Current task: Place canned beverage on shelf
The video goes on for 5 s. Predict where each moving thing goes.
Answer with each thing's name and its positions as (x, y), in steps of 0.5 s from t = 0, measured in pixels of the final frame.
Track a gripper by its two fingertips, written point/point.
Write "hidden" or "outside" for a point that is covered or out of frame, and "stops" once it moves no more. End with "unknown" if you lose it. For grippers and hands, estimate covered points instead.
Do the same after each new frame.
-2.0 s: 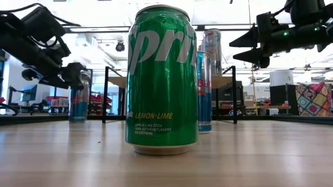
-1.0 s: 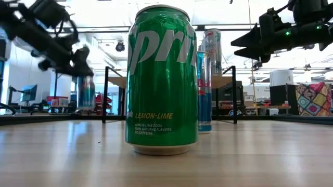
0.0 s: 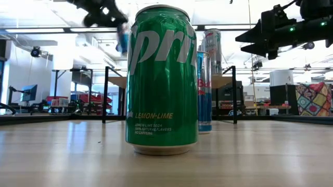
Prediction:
robot's left gripper: (121, 26)/(127, 21) (153, 35)/(158, 31) (175, 48)/(180, 45) (181, 54)/(186, 51) (179, 60)/(185, 57) (180, 54)/(186, 48) (166, 49)/(172, 45) (159, 41)/(160, 30) (178, 53)/(181, 40) (187, 56)/(195, 42) (189, 69)/(195, 56)
robot's right gripper: (236, 40)/(241, 48) (236, 52)/(244, 59) (236, 52)/(244, 60) (237, 56)/(245, 63) (237, 57)/(245, 64) (237, 56)/(245, 63) (234, 52)/(241, 61) (233, 48)/(238, 58) (233, 36)/(235, 50) (234, 33)/(235, 47) (235, 32)/(236, 46)

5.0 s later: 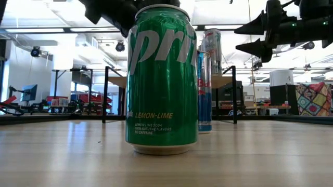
robot's left gripper: (189, 69)/(195, 56) (203, 71)/(211, 60) (195, 69)/(201, 63) (179, 27)/(184, 21) (177, 34)/(182, 30) (178, 47)/(184, 43) (177, 50)/(183, 47) (180, 54)/(186, 49) (179, 49)/(188, 42) (167, 36)/(175, 30) (134, 38)/(139, 31)
robot's right gripper: (235, 32)/(236, 46) (235, 33)/(236, 47) (235, 33)/(236, 47) (235, 34)/(236, 48) (235, 35)/(236, 48) (235, 35)/(236, 48) (235, 35)/(236, 49) (235, 35)/(236, 49) (235, 35)/(236, 49) (235, 40)/(237, 53) (236, 36)/(235, 51)

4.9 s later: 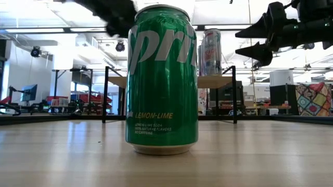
robot's left gripper: (144, 38)/(150, 31) (111, 45)/(113, 35) (105, 47)/(102, 34) (107, 47)/(103, 40) (5, 10)/outside outside outside outside outside (29, 32)/(14, 19) outside
robot's right gripper: (236, 36)/(236, 51) (229, 32)/(228, 49) (226, 34)/(227, 50) (227, 31)/(232, 47) (221, 31)/(232, 48) (190, 32)/(206, 52) (170, 17)/(190, 38) (182, 16)/(200, 34) (206, 20)/(219, 34) (225, 30)/(233, 44) (218, 14)/(219, 32)

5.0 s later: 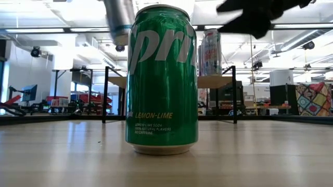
blue and silver Red Bull can: (121, 14) (167, 11) (197, 18) (204, 22) (206, 23) (208, 25) (208, 25) (209, 27) (209, 26) (207, 22) (204, 29)
robot's left gripper: outside (170, 2)/outside (204, 1)/outside outside (200, 12)/outside (204, 18)/(209, 5) (200, 15)/(204, 2) (204, 13)/(208, 1) (204, 17)/(208, 6) (204, 22)/(209, 8) (205, 18)/(209, 7)
robot's right gripper: (218, 14)/(219, 32) (203, 9)/(201, 26) (205, 18)/(197, 35) (205, 33)/(200, 44) (207, 41)/(205, 51) (207, 40)/(206, 49) (206, 40)/(206, 48) (206, 43)/(206, 50) (205, 40)/(206, 47) (204, 37)/(204, 44) (201, 45)/(202, 51)

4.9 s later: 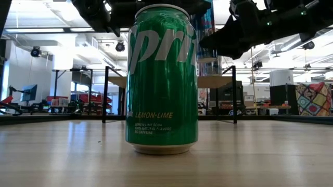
robot's left gripper: (205, 18)/(209, 5) (198, 25)/(201, 15) (179, 38)/(184, 32) (188, 48)/(193, 43) (186, 50)/(191, 45) (183, 52)/(189, 47) (179, 55)/(186, 49) (165, 51)/(172, 46) (159, 64)/(168, 61) (166, 68)/(174, 64) (160, 64)/(168, 61)
robot's right gripper: (201, 45)/(202, 51) (202, 45)/(204, 52) (215, 30)/(217, 40) (217, 34)/(219, 43) (223, 36)/(225, 46) (224, 36)/(226, 46) (224, 37)/(226, 47) (224, 37)/(226, 47) (223, 35)/(226, 45) (223, 35)/(226, 45) (227, 42)/(229, 51)

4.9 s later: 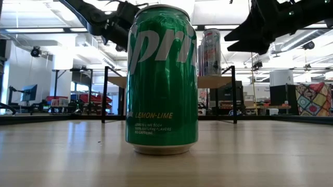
green Sprite can: hidden hidden hidden hidden hidden hidden hidden hidden (298, 42) (270, 34) (235, 25)
robot's left gripper: (162, 66)/(170, 63) (153, 51)/(159, 45) (155, 17)/(156, 6) (161, 4)/outside outside outside outside outside (194, 8)/outside (198, 22)/outside (199, 32)/(198, 7)
robot's right gripper: (225, 39)/(228, 49) (234, 43)/(235, 54) (240, 31)/(239, 48) (326, 19)/(322, 40) outside outside outside outside outside/(311, 31) (270, 4)/(252, 26) (239, 15)/(219, 28)

